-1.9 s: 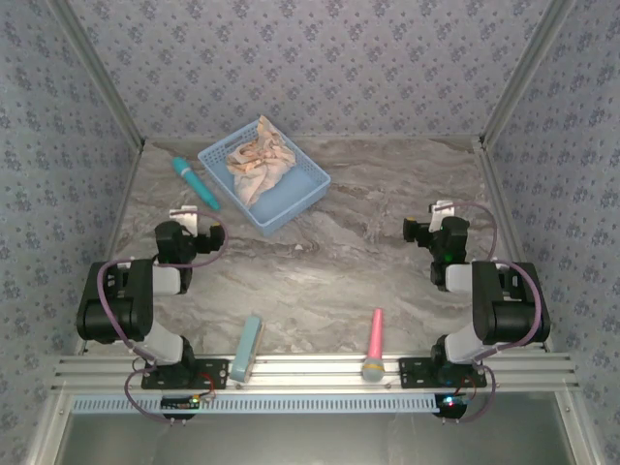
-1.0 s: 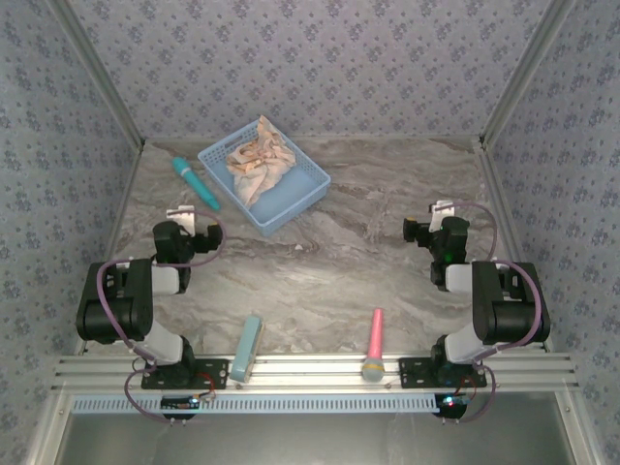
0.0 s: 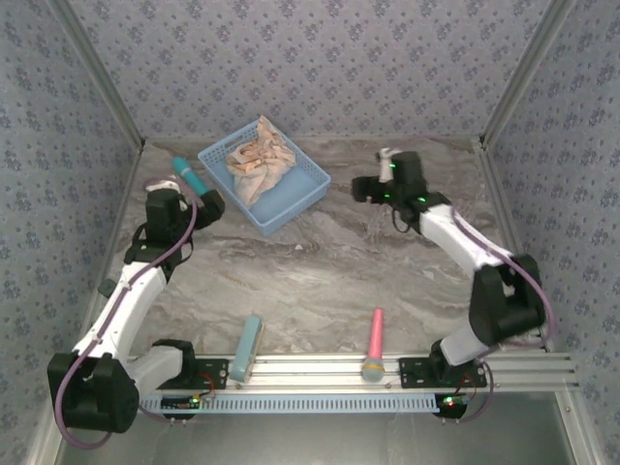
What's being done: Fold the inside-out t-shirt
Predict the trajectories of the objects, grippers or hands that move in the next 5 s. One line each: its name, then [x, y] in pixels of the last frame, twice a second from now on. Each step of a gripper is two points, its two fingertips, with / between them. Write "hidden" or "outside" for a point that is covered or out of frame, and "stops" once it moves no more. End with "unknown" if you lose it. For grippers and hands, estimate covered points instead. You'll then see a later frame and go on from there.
light blue plastic basket: [264, 177] [265, 177] [280, 177] [347, 184] [415, 191] [428, 193] [430, 192] [438, 191] [439, 189] [440, 183] [443, 165]
peach t-shirt: [260, 163] [261, 162] [279, 163] [350, 171] [420, 180] [438, 181] [445, 181] [459, 184] [462, 185] [465, 182] [465, 165]
robot's left gripper: [184, 212]/[214, 197] [206, 240]/[235, 225] [208, 245]/[238, 230] [226, 243]/[255, 231] [243, 242]/[272, 232] [238, 239]/[268, 230] [229, 253]/[260, 243] [228, 255]/[259, 245] [225, 258]/[256, 248] stops
robot's right gripper: [359, 183]/[387, 182] [318, 176]/[332, 174] [329, 185]/[331, 184] [424, 227]/[426, 227] [459, 221]/[474, 227] [374, 187]/[392, 192] [371, 199]/[377, 204] [386, 160]/[389, 172] [388, 154]/[402, 164] [382, 204]/[391, 203] [383, 166]/[389, 165]

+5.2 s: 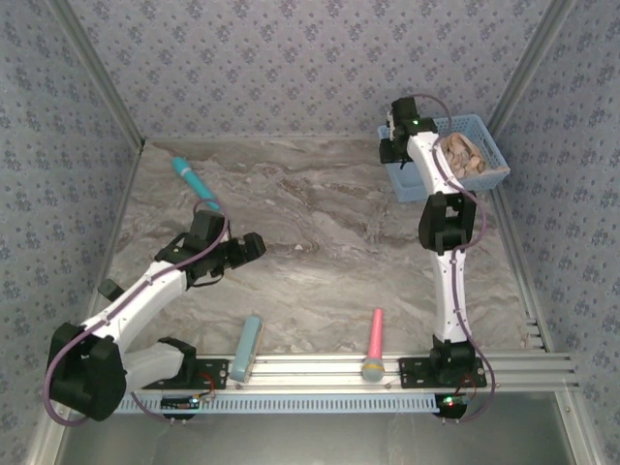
peach t-shirt: [465, 159] [455, 160] [455, 160] [413, 119] [332, 184] [297, 235] [301, 230] [311, 218] [315, 215] [315, 218] [315, 222]
robot's left gripper: [232, 261]/[261, 248] [230, 260]/[259, 247] [223, 260]/[253, 247] [223, 249]/[252, 237] [199, 248]/[225, 230] [234, 248]/[259, 235] [244, 247]/[270, 235] [208, 235]/[227, 211] [224, 259]/[245, 238] [244, 249]/[269, 234] [229, 244]/[253, 227]
robot's right gripper: [387, 158]/[402, 157] [433, 149]/[463, 154] [438, 162]/[439, 162] [434, 74]/[434, 74] [297, 191]/[314, 181] [326, 210]/[346, 207] [337, 223]/[338, 223] [280, 181]/[282, 179] [316, 220]/[332, 215] [297, 237]/[312, 232] [289, 245]/[290, 244]

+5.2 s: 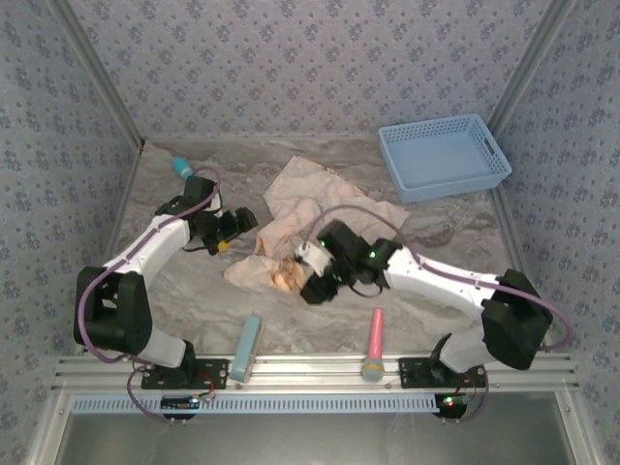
peach t-shirt: [315, 223] [313, 226] [311, 229] [307, 236] [302, 247] [302, 247] [302, 247] [302, 247] [302, 247] [300, 245] [299, 243]
robot's left gripper: [230, 244]/[254, 227] [250, 240]/[275, 231] [273, 232]/[273, 232] [222, 235]/[232, 227] [226, 250]/[240, 243] [236, 256]/[238, 255] [233, 270]/[238, 266] [234, 264]/[238, 261] [233, 266]/[238, 263] [233, 267]/[237, 265] [223, 272]/[236, 264]
robot's right gripper: [302, 294]/[307, 287] [294, 266]/[307, 255] [297, 287]/[297, 287] [303, 323]/[308, 313] [301, 228]/[316, 222] [294, 203]/[295, 203] [249, 179]/[260, 172] [309, 192]/[323, 195] [292, 204]/[297, 207] [260, 152]/[262, 153] [298, 174]/[312, 174]

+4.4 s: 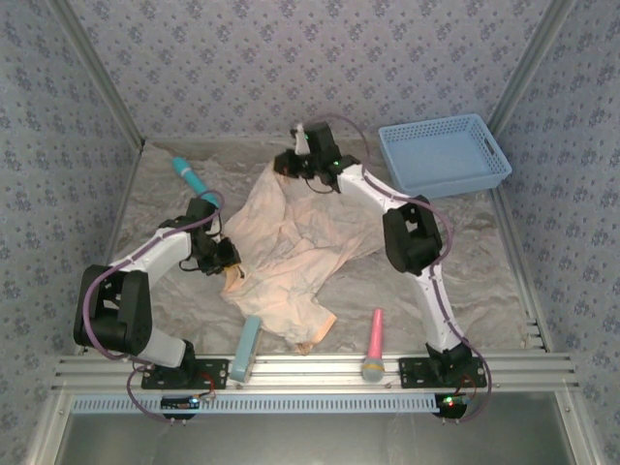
peach t-shirt: [300, 245] [299, 243] [299, 240] [301, 231] [311, 225] [320, 222] [321, 222] [316, 213] [307, 197] [299, 182] [292, 176]
robot's left gripper: [233, 266]/[237, 264] [222, 270]/[234, 263] [227, 297]/[245, 288] [242, 279]/[242, 278] [213, 254]/[226, 245] [251, 264]/[270, 262] [272, 280]/[293, 288] [288, 289]/[289, 289] [244, 222]/[245, 222] [185, 121]/[186, 121] [146, 112]/[147, 112]
robot's right gripper: [273, 168]/[273, 168] [272, 165]/[286, 166] [385, 211]/[401, 217] [395, 225]/[395, 225] [413, 223]/[424, 231] [423, 256]/[439, 271] [419, 258]/[429, 272] [421, 263]/[422, 264] [433, 227]/[434, 228] [428, 138]/[429, 139] [451, 124]/[452, 124]

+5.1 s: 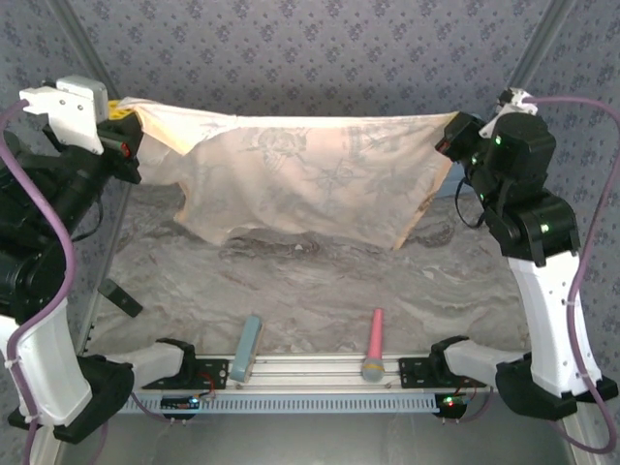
peach t-shirt: [291, 174] [295, 186] [285, 164] [278, 158] [285, 193] [279, 151] [285, 166] [295, 231] [297, 232] [296, 232] [288, 228]
teal toy microphone: hidden [195, 183] [195, 183] [195, 183] hidden hidden hidden [168, 203] [158, 212] [150, 221] [143, 229]
robot's left gripper: [138, 103]/[139, 103] [185, 71]/[186, 71] [161, 47]/[162, 47] [134, 104]/[135, 104] [179, 81]/[180, 81] [182, 39]/[183, 40] [207, 198]/[207, 198] [217, 271]/[239, 268] [212, 289]/[235, 277] [208, 291]/[225, 280] [220, 246]/[229, 241]
robot's right gripper: [454, 118]/[454, 118] [393, 85]/[393, 85] [405, 72]/[405, 72] [420, 117]/[420, 117] [394, 81]/[394, 82] [400, 59]/[401, 60] [372, 185]/[373, 185] [387, 248]/[392, 252] [382, 260]/[397, 268] [396, 256]/[412, 265] [386, 267]/[387, 267]

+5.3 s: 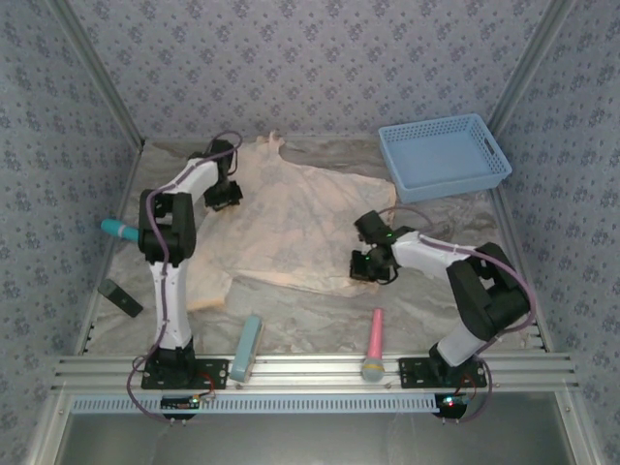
peach t-shirt: [284, 226] [283, 224] [282, 223] [285, 226] [296, 232] stops
teal toy microphone: [139, 234] [139, 234] [139, 233] [140, 230] [143, 217] [146, 210] stops
robot's left gripper: [225, 209]/[232, 207] [237, 182]/[253, 179] [232, 196]/[248, 191] [252, 175]/[266, 172] [276, 173]/[292, 172] [317, 223]/[333, 234] [334, 268]/[344, 286] [341, 280]/[349, 300] stops
robot's right gripper: [356, 277]/[357, 277] [307, 262]/[320, 262] [340, 250]/[352, 249] [308, 289]/[319, 287] [362, 260]/[378, 264] [376, 269]/[388, 277] [373, 274]/[378, 279] [375, 280]/[382, 287] [374, 280]/[377, 282] [367, 278]/[376, 285] [363, 280]/[372, 288]

